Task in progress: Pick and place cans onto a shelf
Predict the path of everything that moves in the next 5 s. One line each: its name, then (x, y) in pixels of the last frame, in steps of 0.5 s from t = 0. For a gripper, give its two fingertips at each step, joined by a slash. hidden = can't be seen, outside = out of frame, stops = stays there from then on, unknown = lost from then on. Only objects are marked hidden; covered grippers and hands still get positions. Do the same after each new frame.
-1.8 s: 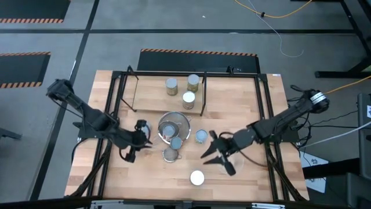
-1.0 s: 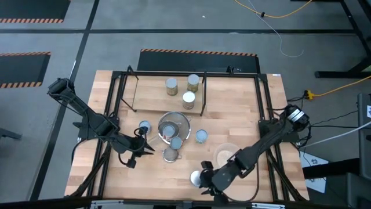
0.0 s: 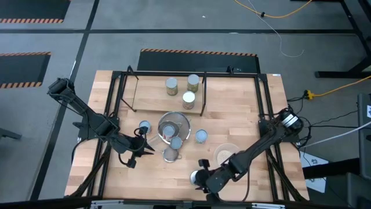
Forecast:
large white-topped can: (197, 178) (196, 176) (195, 176) (189, 171) (182, 165) (175, 159) (168, 132) (167, 107) (168, 99) stops
robot's right gripper: (196, 189)/(195, 183) (195, 187)/(194, 182) (195, 185)/(195, 183) (195, 184)/(195, 184) (189, 182)/(189, 182) (178, 166)/(178, 166) (170, 137)/(170, 137) (170, 107)/(170, 107) (171, 102)/(171, 102) (173, 97)/(173, 97) (173, 96)/(173, 96)

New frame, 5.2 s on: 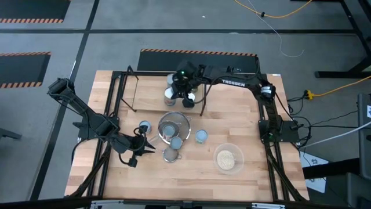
robot's left gripper: (156, 150)/(155, 152) (156, 150)/(155, 152) (156, 150)/(155, 152) (156, 149)/(155, 152) (156, 149)/(155, 152) (156, 149)/(155, 151) (159, 143)/(158, 145) (164, 133)/(163, 135) stops
robot's right gripper: (172, 99)/(172, 99) (173, 100)/(173, 100) (173, 102)/(173, 102) (173, 102)/(173, 101) (173, 103)/(172, 101) (171, 97)/(171, 94) (174, 100)/(174, 97) (189, 124)/(188, 122) (197, 138)/(197, 135) (205, 136)/(204, 133) (206, 142)/(206, 139)

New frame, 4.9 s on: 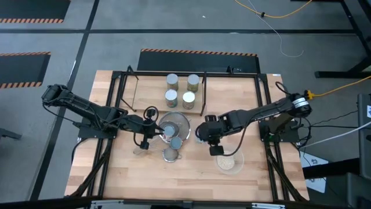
small can with colourful label: (201, 136) (201, 136) (201, 136) (201, 136) (201, 136) (197, 135) (192, 133) (183, 125) (170, 113) (158, 101) (154, 98)
robot's left gripper: (165, 131)/(164, 133) (165, 131)/(165, 133) (165, 131)/(165, 133) (165, 130)/(165, 133) (165, 130)/(165, 132) (166, 130)/(165, 132) (159, 123)/(159, 126) (149, 118)/(148, 120) stops
robot's right gripper: (206, 141)/(206, 138) (205, 142)/(204, 140) (204, 140)/(204, 137) (204, 143)/(203, 137) (204, 144)/(203, 139) (203, 142)/(203, 141) (199, 140)/(199, 139) (181, 113)/(180, 112) (165, 90)/(165, 90) (160, 97)/(160, 96) (158, 105)/(158, 105)

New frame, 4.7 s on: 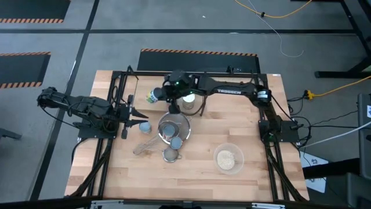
small can with colourful label: (153, 96) (154, 99) (155, 102) (154, 104) (155, 101) (157, 102) stops
robot's left gripper: (148, 118)/(148, 121) (148, 118)/(148, 121) (148, 118)/(148, 121) (149, 118)/(148, 121) (148, 118)/(148, 121) (148, 118)/(148, 121) (148, 118)/(148, 121) (148, 118)/(148, 121) (149, 113)/(149, 116) (153, 102)/(154, 107) (162, 99)/(163, 104)
robot's right gripper: (159, 100)/(159, 100) (159, 105)/(158, 104) (160, 106)/(160, 105) (159, 107)/(159, 106) (160, 104)/(160, 103) (160, 104)/(160, 103) (160, 105)/(159, 102) (158, 104)/(158, 100) (184, 110)/(183, 107) (198, 126)/(197, 123) (209, 122)/(208, 118)

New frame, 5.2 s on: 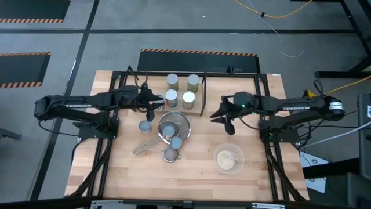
small can with colourful label: (158, 103) (158, 102) (159, 102) (158, 100) (156, 89) (157, 84) stops
robot's left gripper: (164, 99)/(165, 103) (161, 102)/(163, 106) (161, 102)/(162, 106) (161, 102)/(161, 103) (160, 92)/(160, 93) (158, 83)/(158, 84) (161, 84)/(161, 84) (161, 83)/(162, 85) (161, 82)/(162, 86) (160, 79)/(161, 82) (166, 96)/(166, 100)

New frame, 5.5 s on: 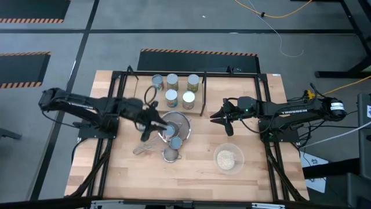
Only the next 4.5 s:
robot's left gripper: (168, 125)/(167, 129) (171, 145)/(170, 150) (176, 150)/(175, 154) (177, 148)/(177, 152) stops

